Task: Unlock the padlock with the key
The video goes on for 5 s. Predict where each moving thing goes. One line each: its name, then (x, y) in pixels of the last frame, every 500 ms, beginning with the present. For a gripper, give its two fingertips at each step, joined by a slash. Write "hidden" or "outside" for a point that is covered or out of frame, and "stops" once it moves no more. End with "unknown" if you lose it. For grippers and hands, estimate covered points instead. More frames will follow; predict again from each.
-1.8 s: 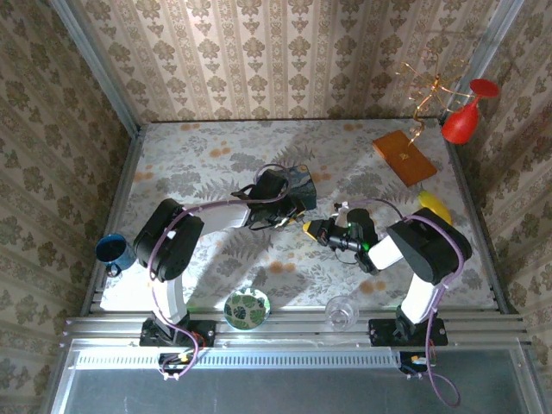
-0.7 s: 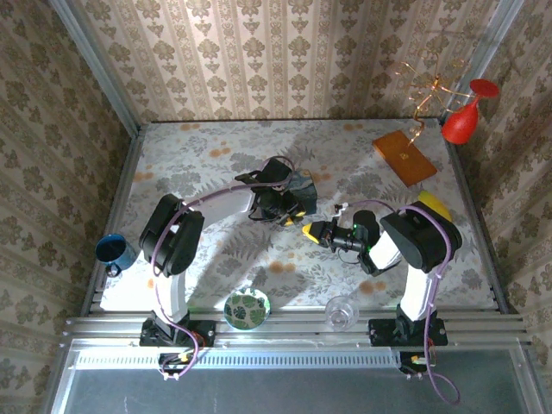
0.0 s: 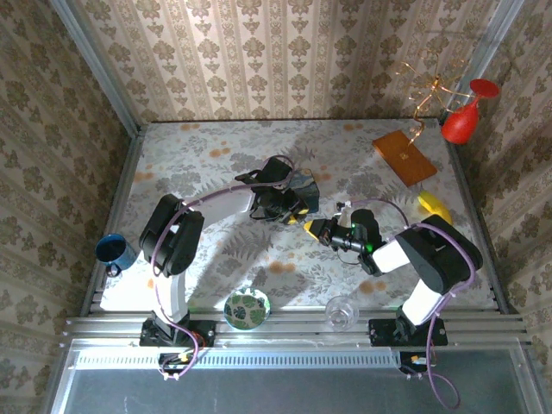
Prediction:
robot's right gripper: (307, 225)/(307, 226) (308, 224)/(308, 224) (306, 223)/(306, 223) (305, 220)/(305, 220) (304, 219)/(306, 220) (304, 220)/(315, 226) (314, 217)/(326, 222) (311, 227)/(317, 229) (307, 226)/(310, 228) (306, 224)/(308, 225) (310, 222)/(313, 224)

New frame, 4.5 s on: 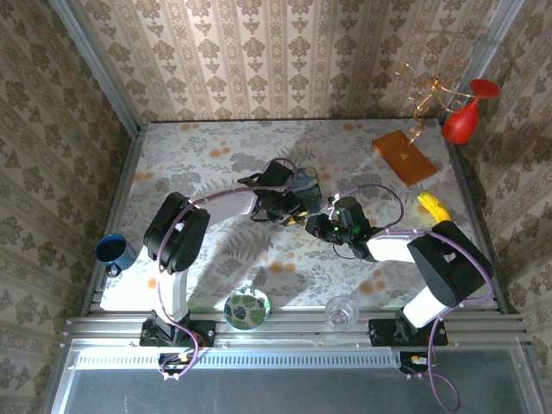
blue Starry Night tin box: (293, 192) (294, 192) (295, 192) (295, 193) (296, 193) (296, 193) (294, 192) (287, 188) (286, 186) (283, 181) (288, 186)
small black padlock: (300, 218) (300, 218) (301, 218) (301, 218) (301, 218) (301, 218) (300, 217) (294, 213) (295, 209) (295, 205) (298, 208)
small silver key with ring: (304, 223) (304, 223) (304, 223) (304, 223) (304, 223) hidden (303, 222) (297, 217) (298, 214) (298, 208) (300, 213)
robot's left gripper: (299, 220)/(305, 215) (300, 219)/(306, 215) (301, 220)/(307, 215) (301, 220)/(307, 215) (301, 220)/(307, 215) (301, 220)/(307, 215) (301, 219)/(306, 214) (293, 213)/(299, 208) (296, 208)/(301, 203) (297, 201)/(301, 196) (298, 206)/(303, 201)
robot's right gripper: (306, 224)/(308, 225) (310, 222)/(313, 224) (309, 221)/(316, 223) (310, 221)/(317, 221) (308, 224)/(315, 223) (303, 221)/(307, 221) (304, 221)/(305, 221) (297, 216)/(297, 216) (299, 212)/(299, 212) (298, 206)/(298, 206) (300, 210)/(302, 217)

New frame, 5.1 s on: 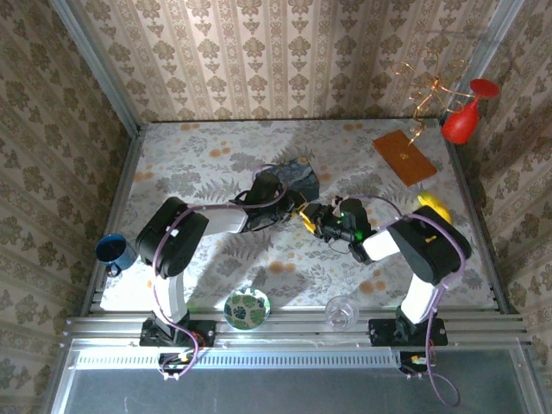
robot's right gripper: (301, 212)/(304, 219) (309, 214)/(317, 216) (308, 223)/(314, 224) (306, 221)/(312, 222) (306, 219)/(312, 220) (305, 217)/(310, 218) (307, 217)/(312, 218) (307, 219)/(312, 220) (310, 219)/(311, 219) (301, 212)/(301, 212) (301, 209)/(301, 209)

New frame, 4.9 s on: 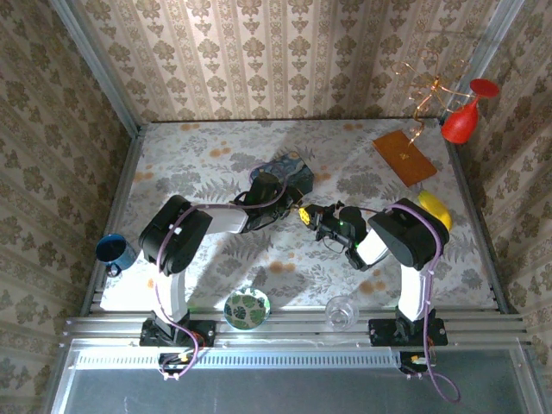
robot's left gripper: (298, 203)/(302, 198) (302, 208)/(309, 197) (283, 226)/(300, 206) (262, 215)/(283, 198) (247, 179)/(275, 172) (233, 179)/(263, 178) (233, 183)/(262, 183) stops
robot's right gripper: (301, 209)/(301, 209) (300, 208)/(300, 208) (302, 211)/(302, 211) (307, 216)/(306, 223) (307, 201)/(311, 206) (315, 206)/(320, 208) (318, 207)/(323, 208) (312, 204)/(316, 205) (303, 201)/(309, 202) (300, 201)/(305, 203) (301, 200)/(301, 201)

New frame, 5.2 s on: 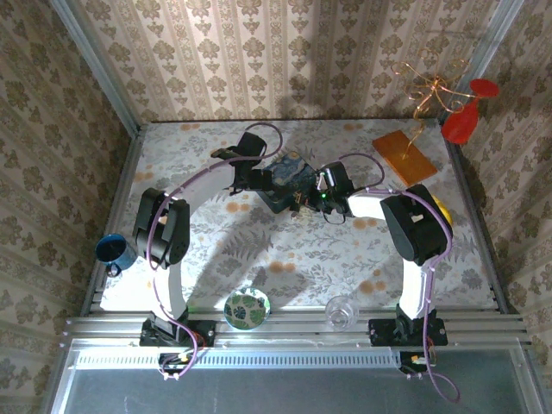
small black padlock: (295, 207) (299, 205) (303, 208) (307, 207) (307, 206) (308, 205) (308, 202) (309, 199) (311, 199) (317, 204) (320, 204)
small silver key with ring: (293, 215) (297, 213) (299, 217) (302, 215) (303, 214) (303, 214) (303, 211) (303, 207) (305, 206) (309, 208) (312, 207)
robot's left gripper: (233, 183)/(262, 184) (233, 179)/(263, 180) (257, 185)/(286, 192) (251, 180)/(280, 187) (250, 180)/(278, 186) (249, 180)/(278, 186) (248, 180)/(276, 185) (246, 180)/(275, 185) (245, 180)/(273, 184) (243, 180)/(272, 184) (229, 179)/(258, 181)
robot's right gripper: (301, 200)/(301, 200) (302, 198)/(302, 198) (307, 203)/(307, 203) (313, 201)/(313, 201) (313, 199)/(313, 199) (314, 199)/(314, 199) (315, 196)/(316, 197) (316, 196)/(316, 196) (315, 191)/(315, 191) (320, 197)/(320, 197) (328, 212)/(328, 212)

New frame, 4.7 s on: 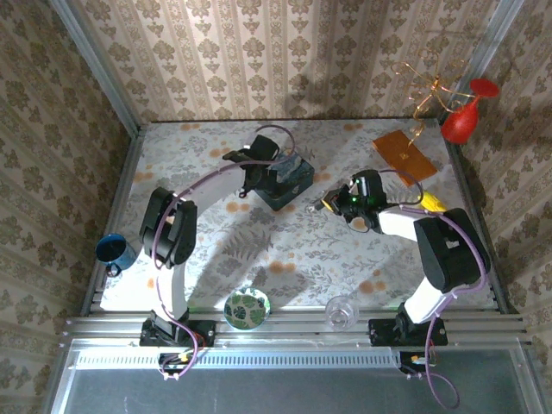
blue Starry Night tin box: (284, 180) (278, 181) (271, 183) (269, 183) (267, 183) (270, 185) stops
robot's left gripper: (236, 180)/(265, 182) (226, 180)/(255, 182) (224, 188)/(253, 187) (228, 196)/(255, 186) (239, 192)/(259, 183) (244, 185)/(264, 176) (221, 186)/(245, 174) (160, 208)/(189, 193) (145, 216)/(176, 202) (147, 208)/(178, 199) (158, 199)/(189, 196)
robot's right gripper: (324, 199)/(324, 199) (332, 219)/(332, 219) (320, 175)/(332, 180) (286, 161)/(300, 163) (286, 173)/(293, 174) (293, 189)/(299, 190) (303, 183)/(318, 186) (358, 194)/(385, 200) (387, 206)/(420, 216) (392, 207)/(426, 215) (388, 199)/(420, 204)

